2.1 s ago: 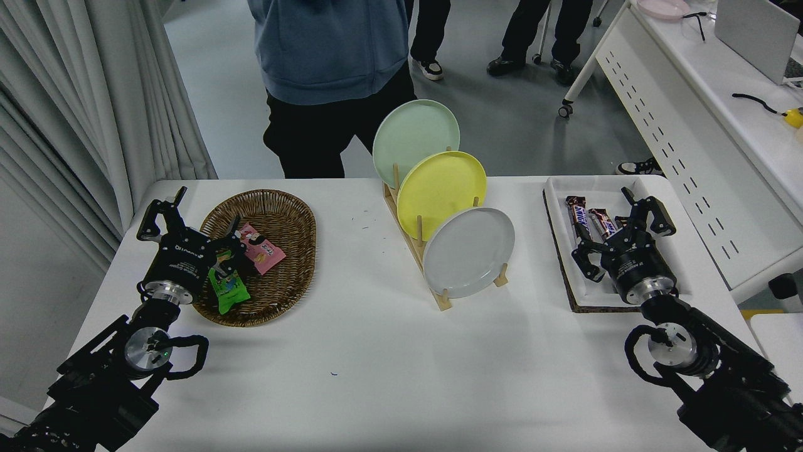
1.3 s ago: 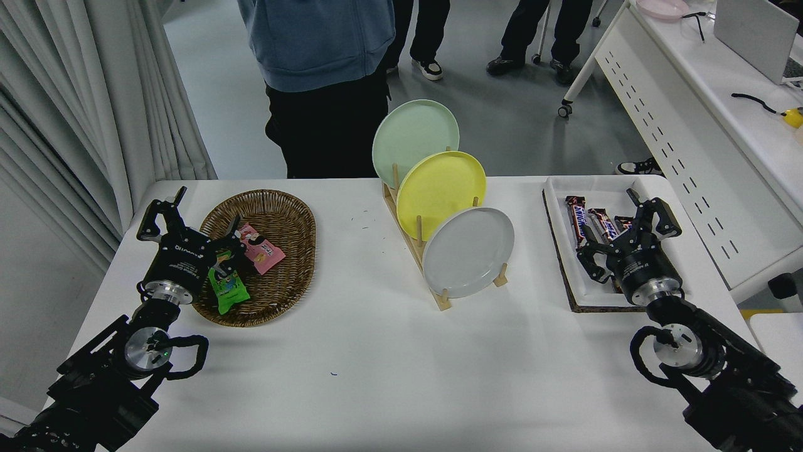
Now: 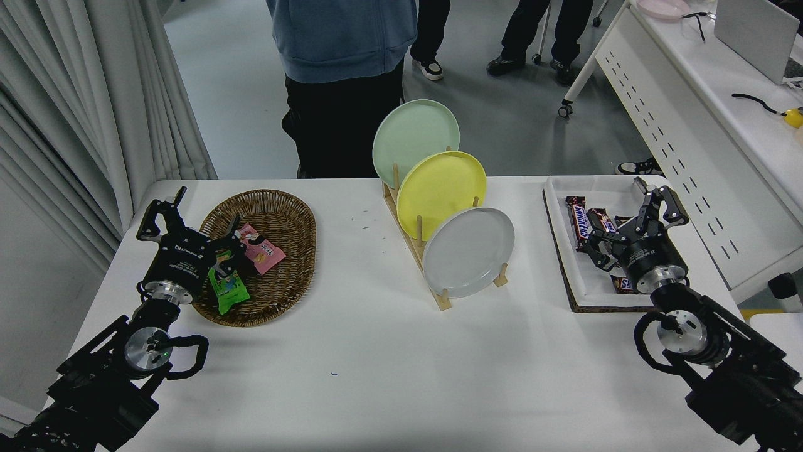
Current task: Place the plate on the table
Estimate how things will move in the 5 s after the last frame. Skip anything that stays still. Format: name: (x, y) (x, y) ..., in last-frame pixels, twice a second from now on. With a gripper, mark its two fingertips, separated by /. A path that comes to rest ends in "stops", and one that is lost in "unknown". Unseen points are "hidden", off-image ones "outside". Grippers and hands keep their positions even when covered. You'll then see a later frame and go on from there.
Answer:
robot's right gripper: (643, 180)/(598, 211) (623, 169)/(585, 206) (608, 146)/(583, 193) (586, 143)/(574, 194) (548, 172)/(547, 223) (512, 177)/(517, 227) (484, 178)/(492, 228) (468, 179)/(474, 228) (477, 178)/(479, 226) (480, 179)/(481, 223) (483, 184)/(484, 214)

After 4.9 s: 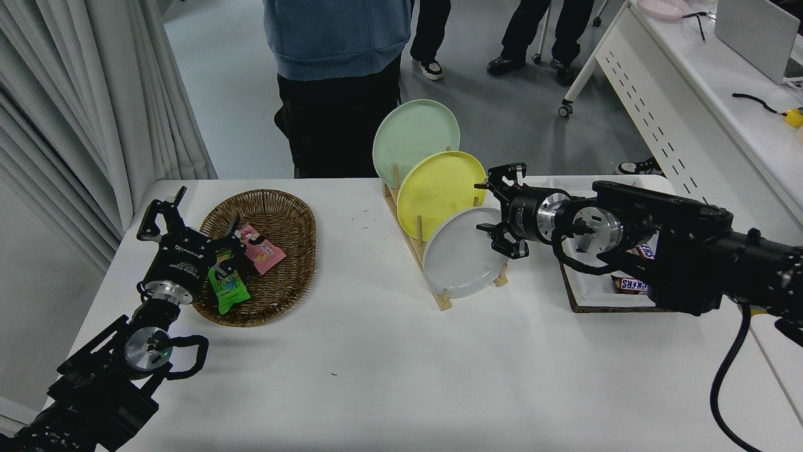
grey plate: (469, 252) (469, 252) (469, 252) (469, 252) (469, 252) (468, 252) (464, 252) (470, 241) (464, 193) (443, 135) (408, 165)
robot's right gripper: (483, 184)/(484, 215) (480, 187)/(480, 210) (477, 188)/(477, 206) (474, 195)/(474, 207) (474, 197)/(474, 207) (474, 198)/(474, 205) (475, 201)/(475, 201) (480, 187)/(480, 187) (482, 131)/(482, 131) (471, 61)/(471, 61) (445, 98)/(445, 98)

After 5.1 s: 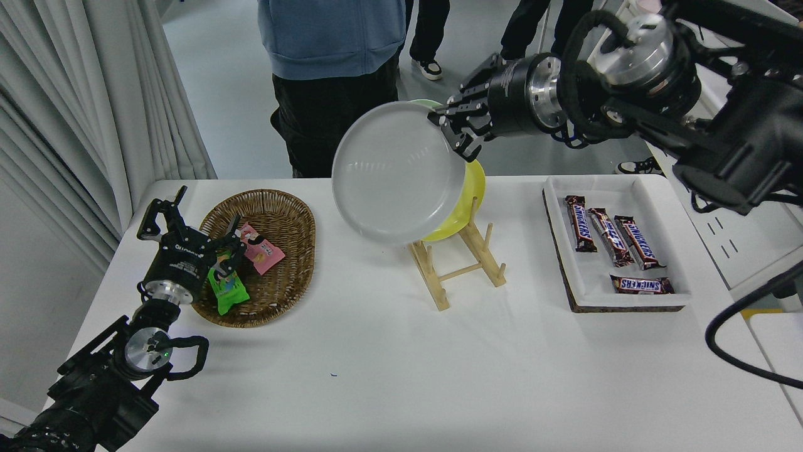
grey plate: (399, 173) (373, 275) (376, 355) (381, 381) (391, 376) (399, 368) stops
robot's right gripper: (441, 130)/(441, 130) (415, 233)/(415, 233) (419, 309)/(419, 309) (428, 346)/(428, 346) (441, 345)/(441, 345) (447, 339)/(447, 339) (445, 341)/(445, 341) (445, 346)/(445, 346) (445, 347)/(445, 347) (460, 337)/(433, 356) (458, 329)/(425, 355)

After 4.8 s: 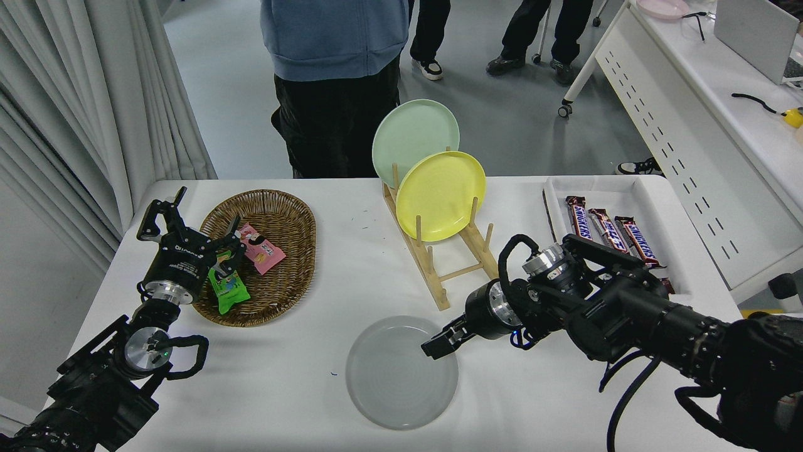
robot's right gripper: (463, 330)/(430, 355) (444, 322)/(414, 353) (422, 243)/(395, 282) (431, 136)/(404, 185) (479, 89)/(447, 141) (545, 83)/(502, 127) (574, 133)/(529, 167) (563, 175)/(526, 212) (588, 192)/(547, 224) (617, 194)/(570, 221) (619, 192)/(572, 220)

